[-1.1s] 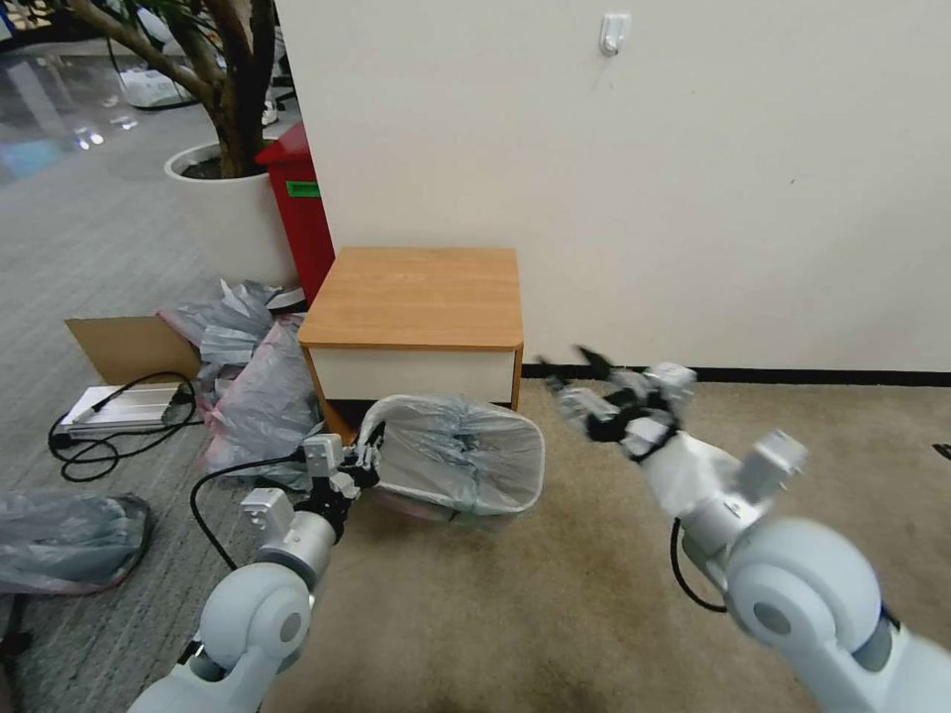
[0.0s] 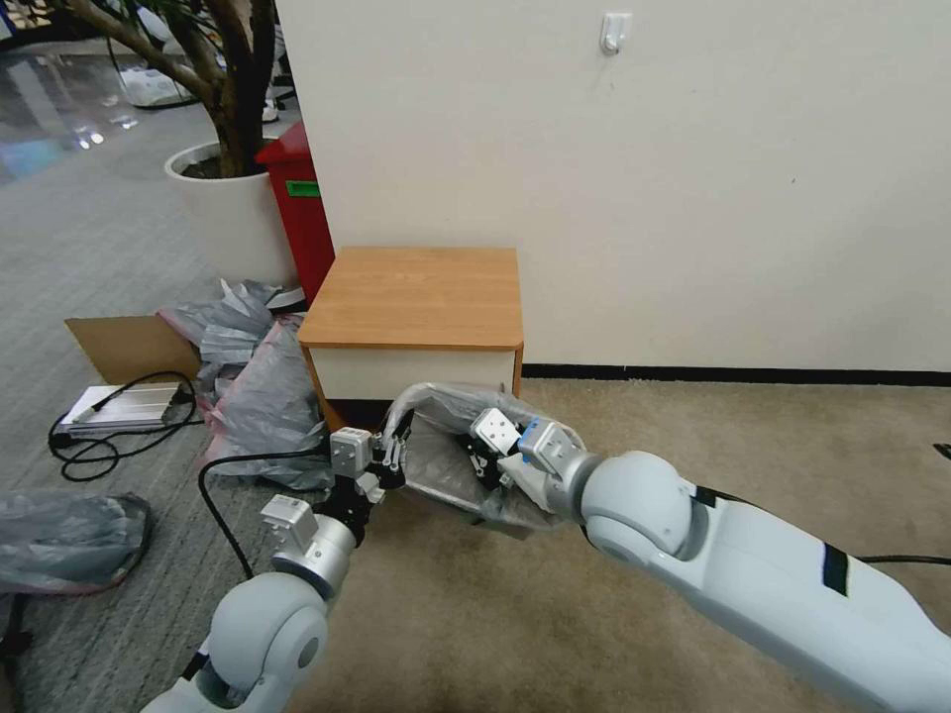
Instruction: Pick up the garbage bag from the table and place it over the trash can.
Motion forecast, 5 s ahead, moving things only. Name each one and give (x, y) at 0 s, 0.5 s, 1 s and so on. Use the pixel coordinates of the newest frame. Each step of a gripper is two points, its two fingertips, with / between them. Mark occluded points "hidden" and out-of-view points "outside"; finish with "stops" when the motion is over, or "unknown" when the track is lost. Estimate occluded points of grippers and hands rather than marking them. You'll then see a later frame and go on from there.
pale green trash can: (484, 463) (490, 466) (495, 469) (500, 471) (506, 472) (512, 478) (507, 478) (511, 501) (525, 546) (532, 585) (508, 578)
gray garbage bag: (483, 458) (488, 460) (494, 463) (499, 465) (504, 466) (510, 472) (505, 472) (511, 496) (527, 542) (536, 579) (511, 573)
robot's left gripper: (407, 408)/(412, 409) (426, 412)/(431, 413) (424, 409)/(429, 410) (422, 403)/(428, 404) (430, 400)/(436, 401) (439, 404)/(445, 405) (428, 419)/(433, 419) (426, 454)/(431, 453) (435, 509)/(439, 508) (446, 542)/(450, 541) (420, 539)/(437, 535)
robot's right gripper: (458, 439)/(458, 439) (465, 434)/(465, 434) (484, 440)/(483, 440) (480, 443)/(480, 443) (480, 447)/(480, 448) (485, 458)/(485, 458) (484, 456)/(484, 456) (498, 457)/(498, 457) (612, 438)/(588, 443) (681, 455)/(614, 453) (694, 459)/(615, 456)

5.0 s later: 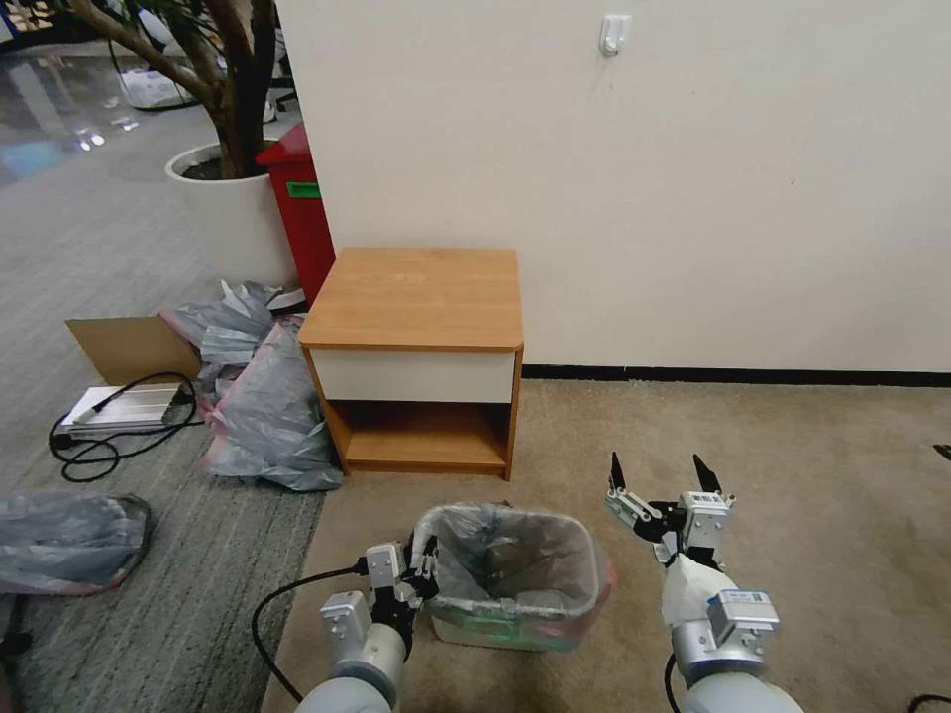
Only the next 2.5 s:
robot's left gripper: (420, 539)/(437, 535) (387, 532)/(437, 522) (288, 469)/(365, 473) (279, 484)/(358, 493) stops
robot's right gripper: (694, 459)/(615, 456) (684, 463)/(608, 458) (720, 492)/(645, 483) (752, 519)/(671, 509) stops

